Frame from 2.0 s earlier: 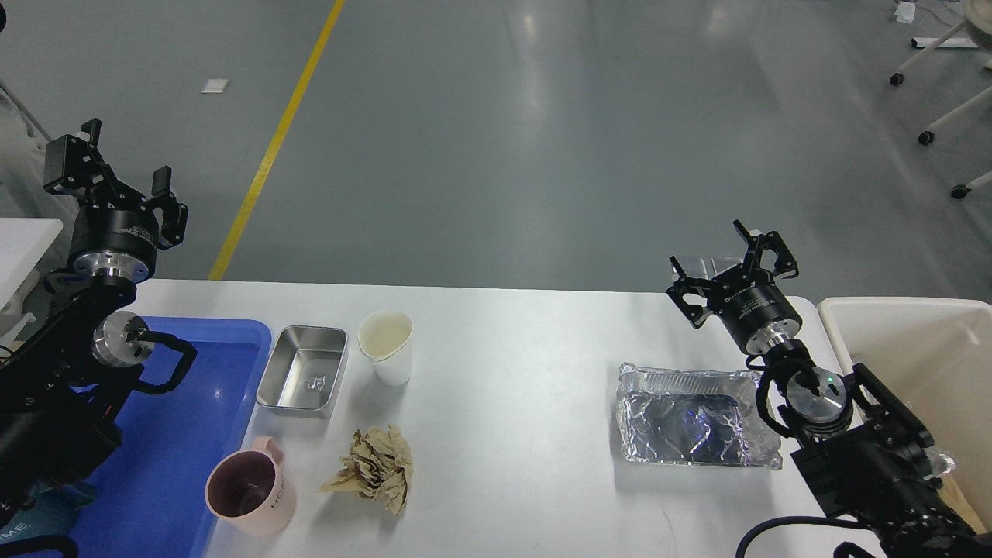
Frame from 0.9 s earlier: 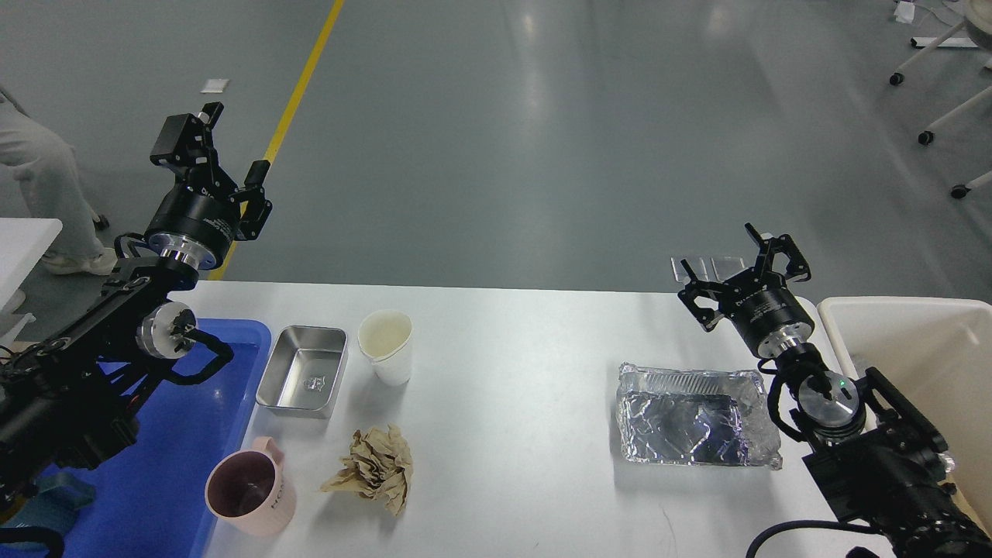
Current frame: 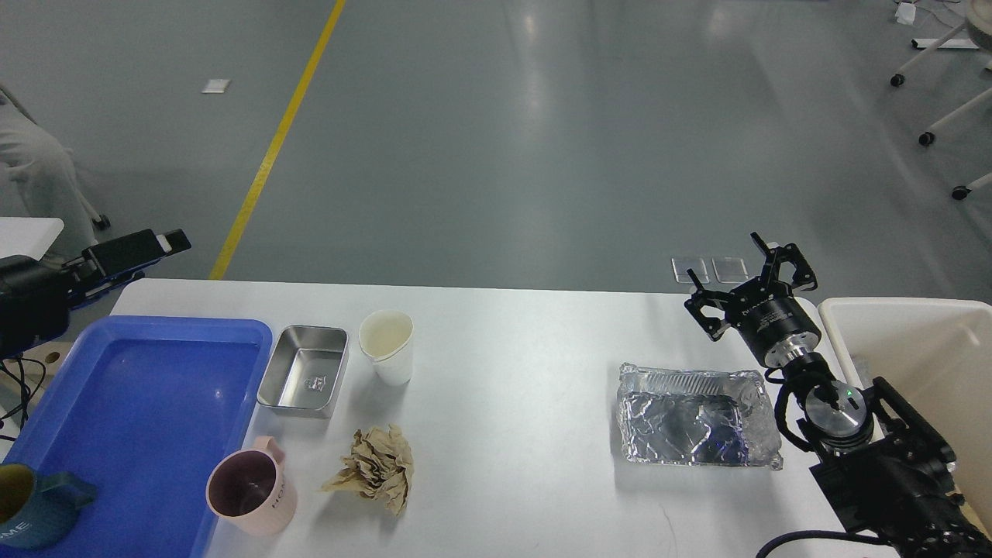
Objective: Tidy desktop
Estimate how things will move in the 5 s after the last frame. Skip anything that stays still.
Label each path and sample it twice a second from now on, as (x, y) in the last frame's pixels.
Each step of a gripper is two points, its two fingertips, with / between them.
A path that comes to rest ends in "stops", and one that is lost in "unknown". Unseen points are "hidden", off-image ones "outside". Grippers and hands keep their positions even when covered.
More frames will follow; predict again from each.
robot's left gripper: (185, 236)/(141, 264) (151, 354)/(92, 340) (138, 367)/(79, 347) (138, 326)/(91, 324) (118, 274)/(66, 279) (114, 270)/(57, 275) (146, 295)/(91, 299) (215, 414)/(165, 403) (249, 453)/(202, 440) (263, 478)/(222, 465) (240, 474)/(224, 469)
robot's right gripper: (747, 231)/(690, 264) (744, 239)/(688, 272) (743, 241)/(687, 274) (742, 245)/(686, 278) (733, 248)/(677, 281) (721, 247)/(666, 280) (716, 248)/(661, 281) (717, 249)/(662, 283) (718, 254)/(664, 287) (722, 261)/(668, 294) (723, 261)/(670, 294)

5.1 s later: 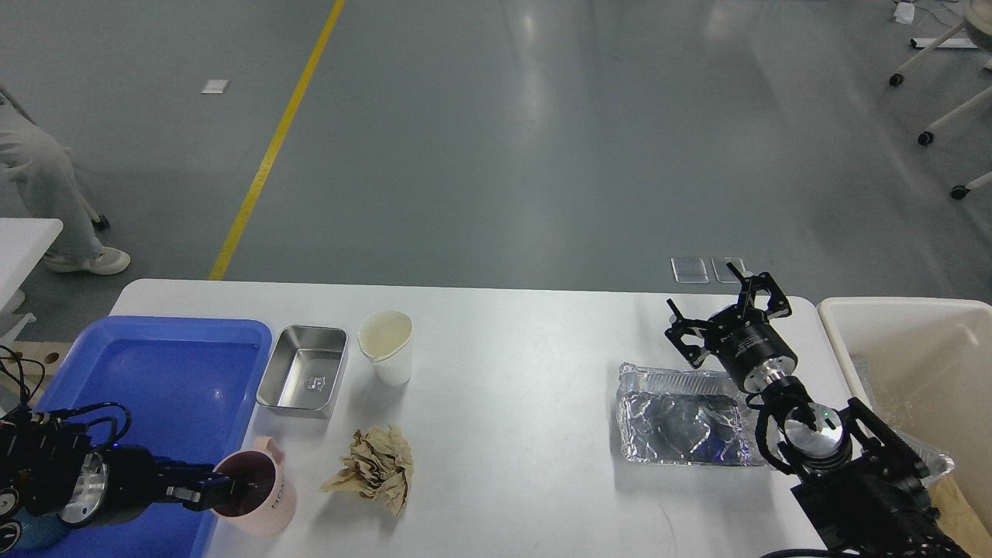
pink HOME mug: (253, 488) (248, 514) (234, 426) (215, 306) (125, 299) (110, 404) (124, 488) (138, 510) stops
robot's left gripper: (236, 477)/(224, 473) (219, 495)/(219, 495) (193, 440)/(193, 440) (177, 278)/(175, 278) (86, 292)/(83, 293) (72, 402)/(69, 402) (87, 487)/(82, 488) (112, 493)/(77, 500) (117, 379)/(67, 393) (81, 207)/(29, 233) (32, 132)/outside

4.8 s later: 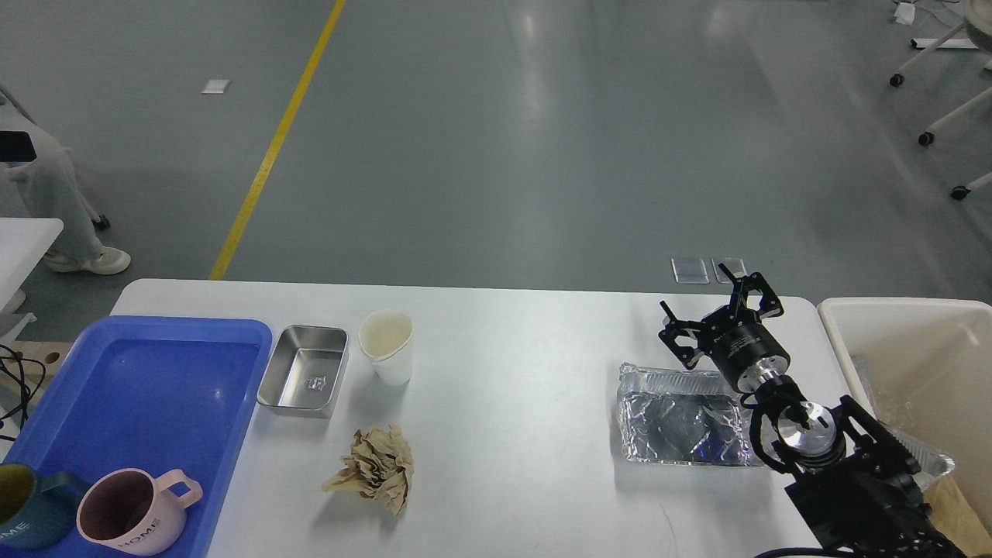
robot's left gripper: (37, 140)/outside (118, 185)/(68, 214) (243, 282)/(192, 296) (276, 318)/(227, 335) (288, 338)/(242, 352) (282, 350)/(254, 357) (278, 364)/(262, 368) (276, 356)/(258, 360) (274, 364)/(267, 366) stops

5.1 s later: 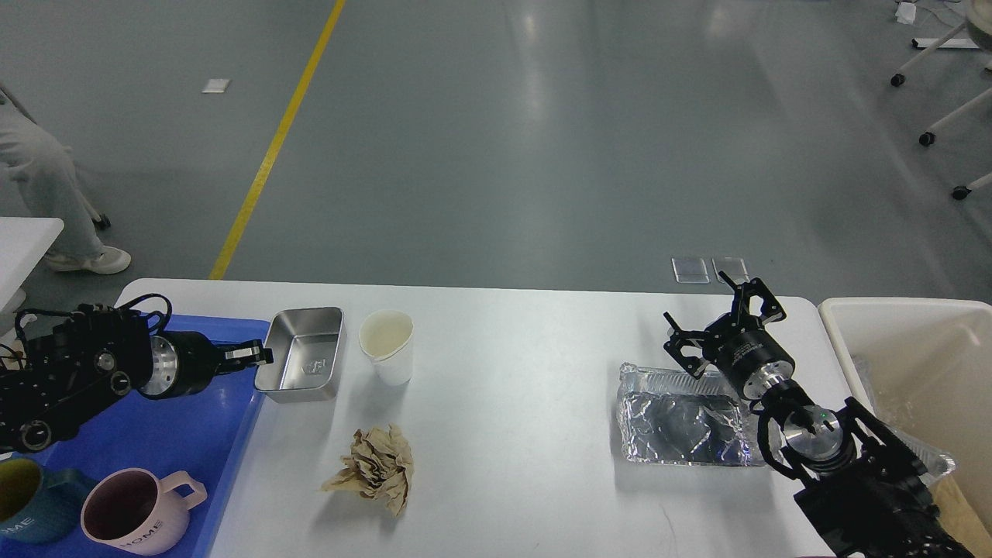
small stainless steel pan: (302, 355) (256, 306) (132, 238) (106, 245) (93, 280) (103, 330) (169, 370) (168, 376) (181, 378) stops
robot's left gripper: (268, 354)/(268, 354) (200, 296)/(200, 296) (77, 228)/(77, 228) (57, 229)/(57, 229) (44, 278)/(44, 278) (56, 336)/(56, 337) (132, 380)/(132, 380) (133, 383)/(124, 387) (144, 356)/(108, 377) (173, 227)/(153, 261) (169, 113)/(179, 169)

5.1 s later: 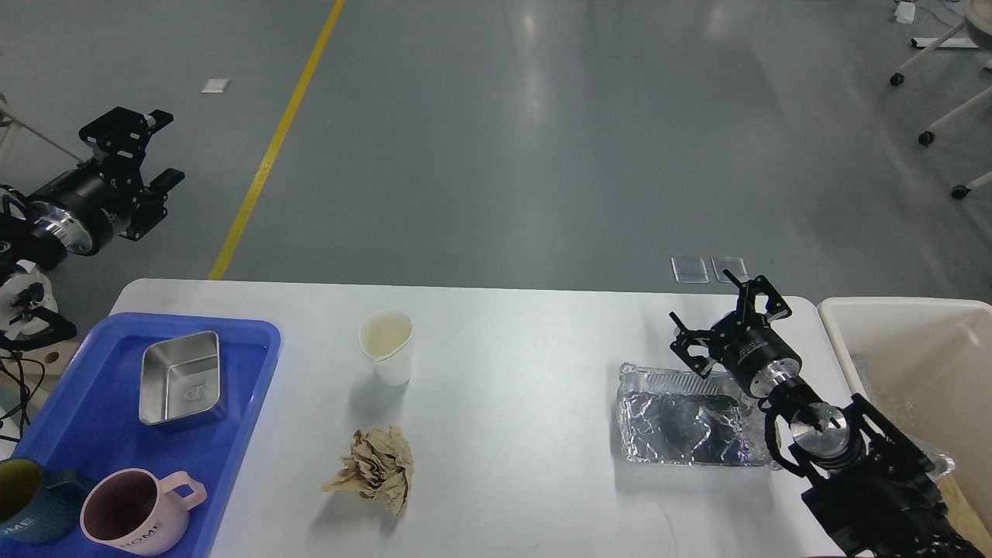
robot's left gripper: (173, 110)/(185, 166) (193, 99)/(228, 156) (180, 99)/(250, 137) (175, 128)/(244, 165) (182, 110)/(255, 147) (186, 111)/(257, 151) (185, 113)/(255, 155) (196, 117)/(264, 159) (213, 125)/(276, 170) (202, 125)/(264, 171) (197, 122)/(261, 168)
robot's right gripper: (723, 268)/(674, 307) (744, 261)/(695, 300) (767, 241)/(717, 282) (779, 232)/(727, 272) (796, 232)/(758, 282) (859, 249)/(874, 301) (906, 240)/(938, 287) (903, 292)/(957, 321) (785, 371)/(834, 391) (736, 403)/(783, 406) (739, 413)/(756, 412)

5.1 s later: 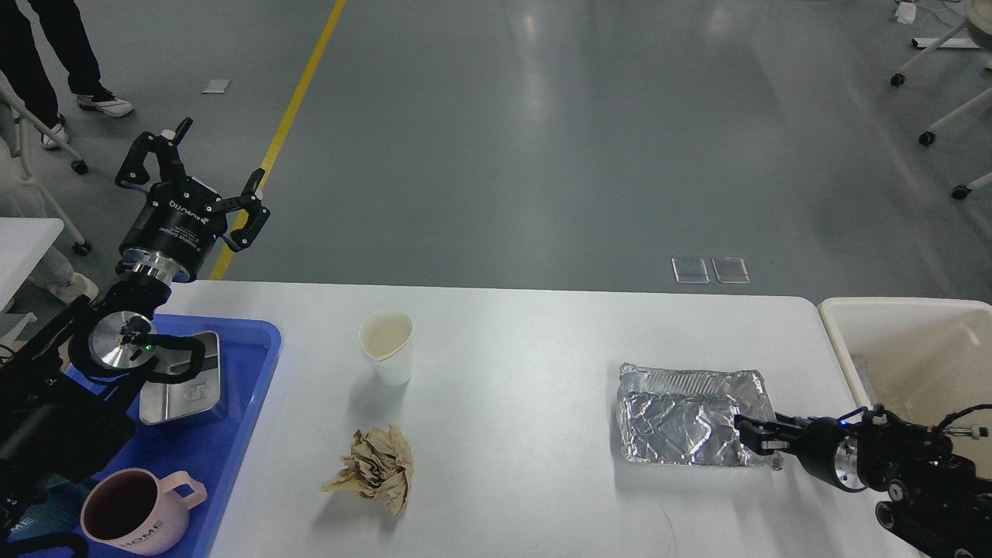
aluminium foil tray: (697, 417) (699, 417) (671, 385) (653, 357) (634, 337) (613, 301) (552, 328) (556, 332) (558, 338) (560, 348) (560, 353)
robot's left gripper: (197, 122)/(260, 168) (193, 120)/(257, 166) (188, 124)/(251, 170) (185, 126)/(247, 173) (184, 133)/(245, 180) (170, 141)/(230, 188) (116, 128)/(175, 176) (92, 103)/(152, 153) (102, 76)/(143, 132) (206, 176)/(182, 223) (104, 205)/(41, 222)
robot's right gripper: (746, 415)/(747, 415) (744, 424)/(744, 424) (722, 386)/(722, 386) (680, 356)/(680, 356) (692, 342)/(692, 342) (640, 320)/(640, 320) (605, 331)/(605, 331) (607, 337)/(607, 337) (609, 346)/(609, 346) (610, 357)/(610, 357) (611, 357)/(611, 357)

